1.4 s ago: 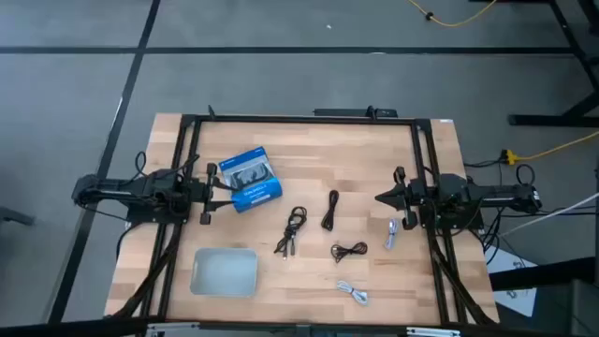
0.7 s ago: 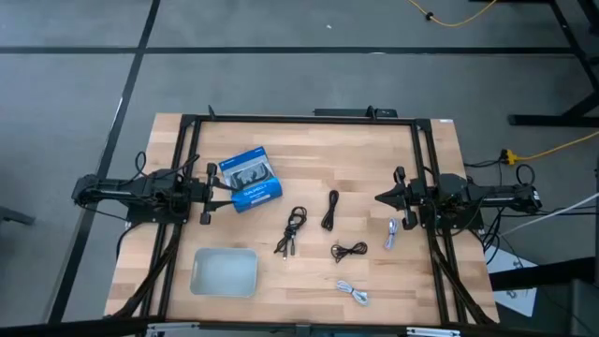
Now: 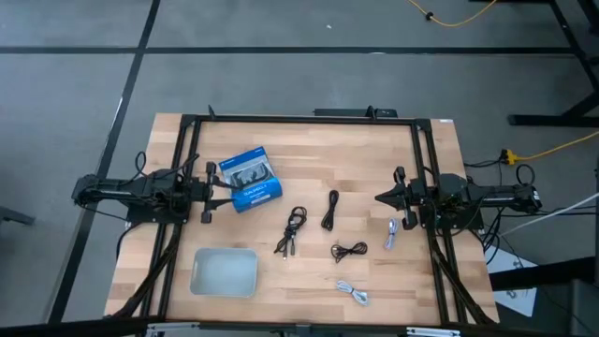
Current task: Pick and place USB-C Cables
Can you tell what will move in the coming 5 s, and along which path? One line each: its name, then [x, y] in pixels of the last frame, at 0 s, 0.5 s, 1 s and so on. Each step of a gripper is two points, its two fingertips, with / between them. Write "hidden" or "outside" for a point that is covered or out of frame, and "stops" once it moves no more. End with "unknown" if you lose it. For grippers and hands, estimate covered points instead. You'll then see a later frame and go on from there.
robot's left gripper: [239, 189]/[238, 199] [234, 187]/[232, 197] [233, 171]/[234, 180] [234, 176]/[233, 186] [233, 173]/[232, 182] [243, 175]/[241, 185] [271, 183]/[270, 193] [290, 198]/[287, 208] [294, 175]/[296, 184] [316, 191]/[316, 200] [338, 204]/[338, 213]
robot's right gripper: [376, 199]/[376, 198] [377, 197]/[377, 197] [381, 193]/[381, 193] [383, 191]/[383, 191] [393, 184]/[393, 184] [383, 178]/[383, 177] [377, 182]/[377, 182] [370, 195]/[370, 194] [366, 192]/[366, 192] [371, 195]/[371, 194] [375, 197]/[375, 196]

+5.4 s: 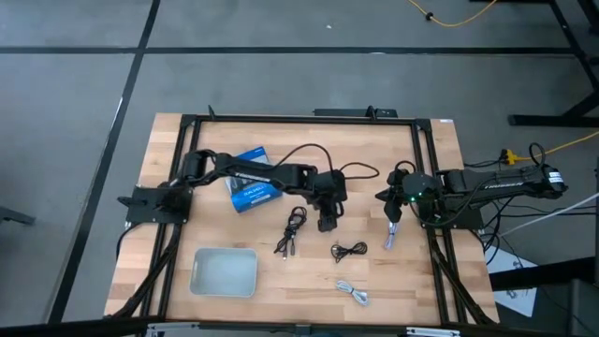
black figure-eight bundled cable: [348, 251] [348, 251] [348, 251] [348, 251] [348, 251] [348, 251] [348, 252] [306, 251] [264, 249] [233, 257] [226, 267]
robot's left gripper: [337, 210]/[339, 218] [337, 219]/[336, 228] [345, 240]/[344, 249] [348, 247]/[347, 255] [347, 247]/[346, 256] [340, 247]/[341, 256] [342, 249]/[342, 251] [303, 214]/[303, 216] [258, 227]/[258, 229] [227, 250]/[227, 252] [221, 274]/[221, 276]

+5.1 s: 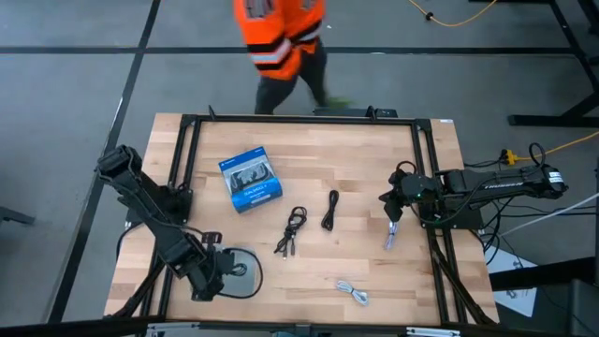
small white bundled cable: [391, 234] [391, 234] [391, 234] [391, 234] [391, 234] [391, 234] [391, 234] [391, 234] [386, 236] [373, 240] [360, 244]
robot's left gripper: [220, 270]/[220, 273] [220, 266]/[219, 273] [251, 259]/[252, 266] [292, 211]/[294, 218] [300, 182]/[303, 188] [315, 188]/[317, 195] [340, 215]/[340, 221] [353, 241]/[352, 247] [357, 272]/[356, 278] [366, 275]/[364, 281] [356, 264]/[355, 270]
robot's right gripper: [380, 199]/[380, 199] [380, 199]/[380, 199] [380, 199]/[380, 199] [379, 197]/[379, 197] [377, 192]/[378, 192] [372, 189]/[372, 189] [379, 227]/[379, 227] [390, 231]/[390, 231] [397, 241]/[397, 241] [395, 232]/[395, 232] [363, 243]/[363, 243]

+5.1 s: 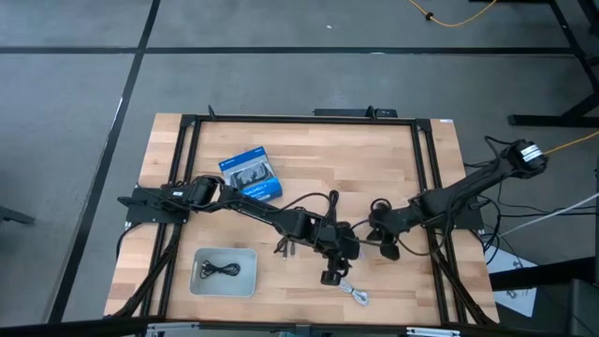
small white bundled cable: [358, 245] [358, 245] [358, 245] [358, 245] [358, 245] [358, 245] [358, 245] [356, 244] [344, 237] [316, 241] [281, 255]
robot's left gripper: [353, 259]/[352, 265] [353, 230]/[352, 236] [351, 227]/[347, 233] [357, 228]/[353, 234] [355, 233]/[351, 239] [349, 234]/[346, 240] [349, 234]/[346, 240] [349, 235]/[349, 236] [346, 221]/[346, 221] [304, 220]/[304, 220] [283, 237]/[283, 237]
robot's right gripper: [368, 239]/[368, 239] [375, 214]/[375, 214] [381, 216]/[381, 216] stops

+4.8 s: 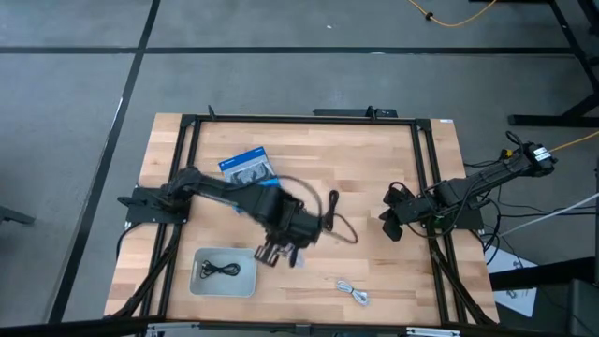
small white bundled cable: [295, 255] [261, 256] hidden hidden hidden hidden hidden [226, 261] [226, 261] hidden [226, 261]
robot's left gripper: [285, 242]/[285, 242] [269, 228]/[269, 228] [235, 243]/[235, 243] [217, 259]/[217, 259] [214, 260]/[215, 262] [215, 260]/[216, 262] [218, 259]/[219, 261] [218, 260]/[220, 262] [223, 257]/[224, 260] [260, 242]/[261, 245] [278, 203]/[279, 206]
robot's right gripper: [380, 218]/[380, 218] [381, 221]/[381, 220] [382, 221]/[382, 221] [383, 222]/[383, 221] [384, 223]/[384, 223] stops

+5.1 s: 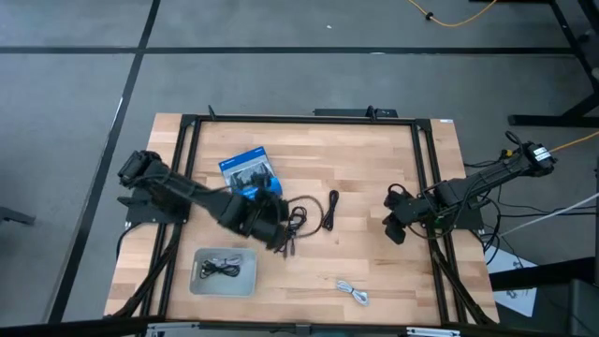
narrow black bundled cable: [330, 211] [330, 211] [330, 211] [330, 211] [330, 211] [330, 211] [330, 211] [330, 211] [330, 212] [330, 213] [324, 222]
robot's left gripper: [280, 195]/[280, 197] [305, 180]/[306, 183] [309, 185]/[310, 188] [324, 202]/[324, 204] [343, 195]/[341, 201] [341, 210]/[337, 216] [330, 206]/[327, 212] [328, 201]/[324, 206] [347, 202]/[342, 207] [344, 203]/[339, 208] [333, 191]/[330, 197]
robot's right gripper: [383, 223]/[384, 223] [367, 205]/[367, 205] [365, 204]/[365, 203] [364, 212]/[365, 210] [364, 211]/[364, 209] [369, 201]/[369, 199] stops

